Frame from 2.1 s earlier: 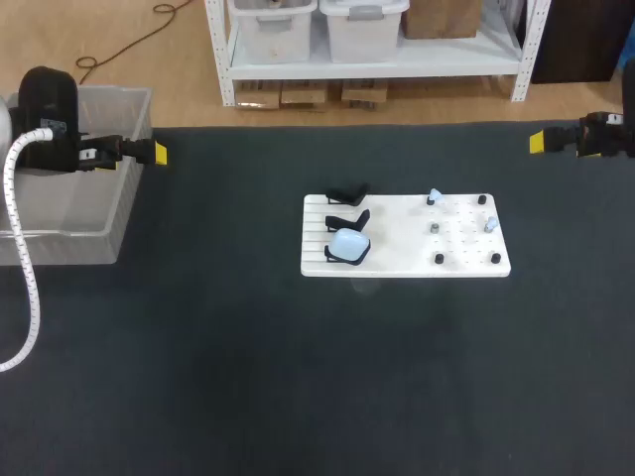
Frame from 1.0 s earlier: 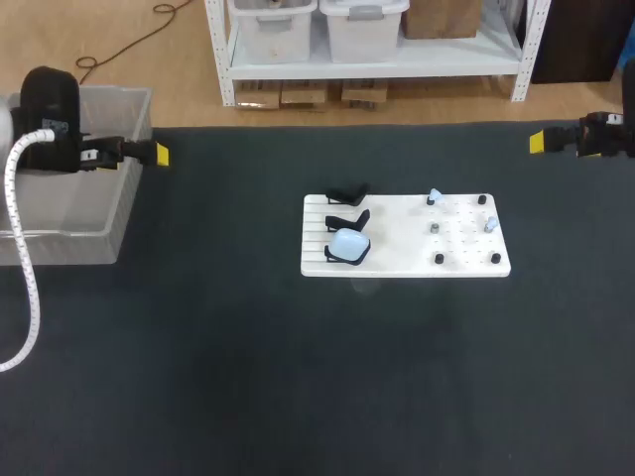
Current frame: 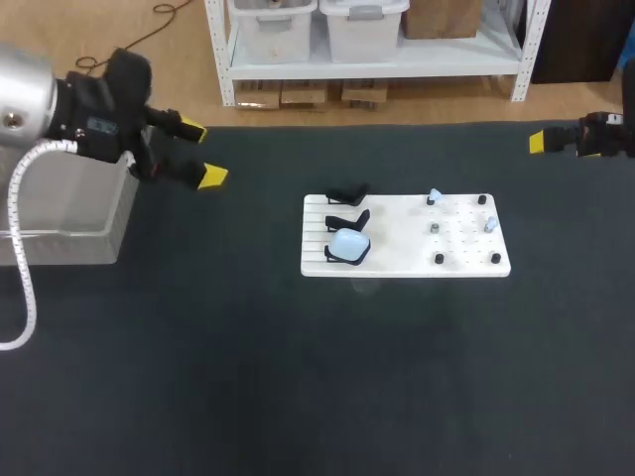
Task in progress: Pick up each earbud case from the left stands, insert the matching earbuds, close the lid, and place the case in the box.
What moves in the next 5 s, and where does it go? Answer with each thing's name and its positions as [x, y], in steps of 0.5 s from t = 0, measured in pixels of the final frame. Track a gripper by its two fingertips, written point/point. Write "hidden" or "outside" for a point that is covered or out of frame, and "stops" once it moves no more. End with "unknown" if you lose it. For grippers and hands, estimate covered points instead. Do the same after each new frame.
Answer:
robot's left gripper: [202, 136]/[221, 175] [234, 148]/[236, 192] [264, 164]/[263, 210] [298, 189]/[295, 233] [315, 204]/[314, 242] [318, 219]/[317, 252] [331, 231]/[330, 259] [339, 231]/[337, 259] [341, 236]/[341, 255] [344, 238]/[344, 257] [345, 242]/[345, 254]

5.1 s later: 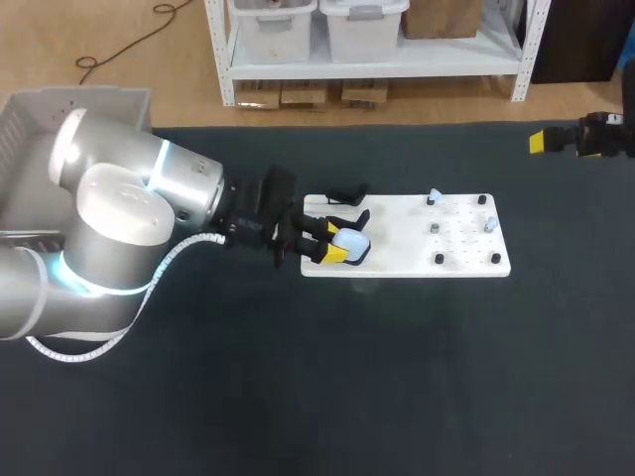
light blue earbud case: [350, 245] [342, 220] [337, 205] [336, 205] [352, 207] [359, 211] [358, 213] stops
robot's left gripper: [345, 242]/[345, 253] [338, 212]/[338, 224] [332, 203]/[333, 215] [332, 203]/[333, 215] [350, 205]/[350, 217] [356, 206]/[357, 219] [356, 211]/[355, 224] stops
robot's right gripper: [533, 148]/[577, 151] [533, 148]/[577, 151] [533, 148]/[577, 151] [533, 148]/[577, 151] [533, 148]/[577, 151] [533, 148]/[577, 151] [504, 167]/[546, 159] [457, 193]/[498, 175] [427, 221]/[469, 198] [401, 237]/[445, 213] [375, 240]/[420, 219]

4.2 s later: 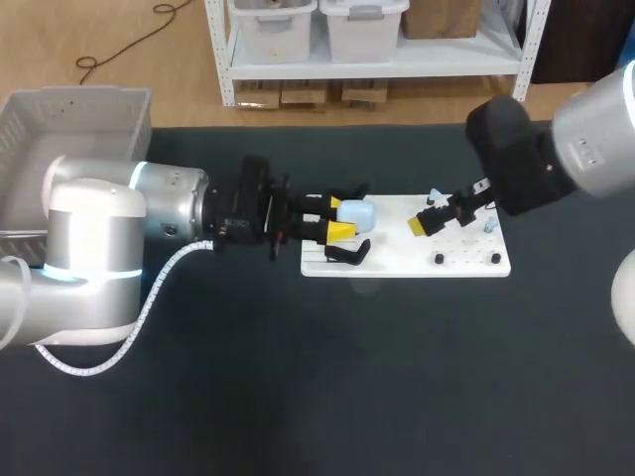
robot's right gripper: [416, 227]/[458, 203] [389, 240]/[433, 217] [368, 238]/[413, 218] [360, 233]/[404, 214] [361, 230]/[406, 213] [363, 228]/[408, 212] [366, 215]/[411, 200] [387, 180]/[433, 163] [455, 181]/[502, 155] [476, 213]/[522, 181] [478, 232]/[518, 206]

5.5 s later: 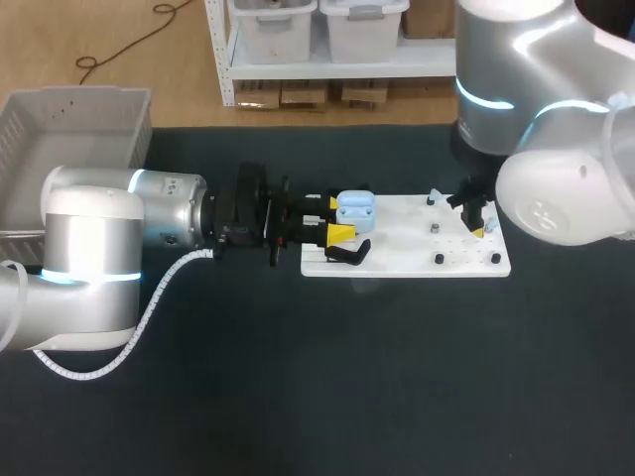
light blue earbud: [491, 224] [491, 224] [491, 224] [492, 224] [492, 224] [493, 224] [494, 215] [476, 199] [431, 189] [400, 190] [389, 195]
robot's right gripper: [481, 233]/[514, 218] [486, 233]/[512, 221] [484, 229]/[508, 218] [487, 230]/[507, 221] [490, 229]/[505, 222] [492, 230]/[502, 226] [490, 222]/[499, 217] [482, 209]/[494, 206] [421, 197]/[433, 193] [401, 196]/[413, 192] [377, 208]/[389, 206]

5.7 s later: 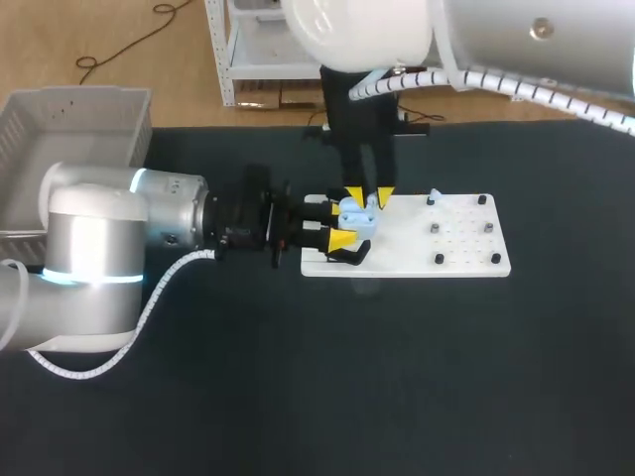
robot's right gripper: [370, 206]/[383, 206] [374, 216]/[387, 217] [373, 211]/[386, 213] [372, 212]/[384, 214] [371, 216]/[383, 218] [370, 216]/[382, 219] [371, 216]/[382, 218] [371, 212]/[383, 214] [373, 214]/[384, 216] stops

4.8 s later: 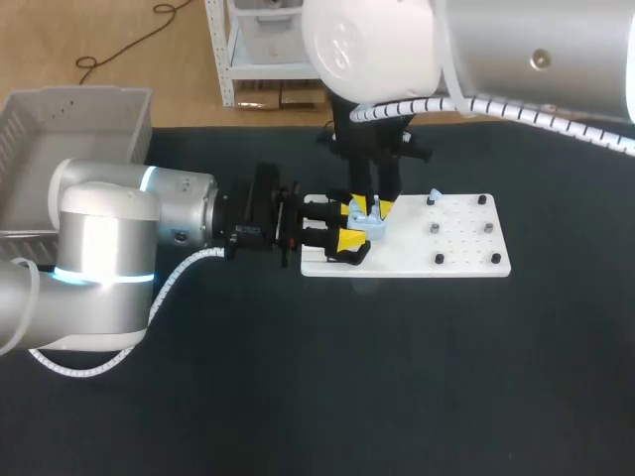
robot's right gripper: [373, 215]/[384, 217] [360, 207]/[387, 214] [382, 175]/[411, 181] [429, 163]/[459, 166] [445, 173]/[475, 173] [434, 179]/[464, 184] [430, 191]/[456, 197] [428, 195]/[453, 201] [428, 197]/[450, 202] [427, 198]/[446, 202] [428, 199]/[444, 202]

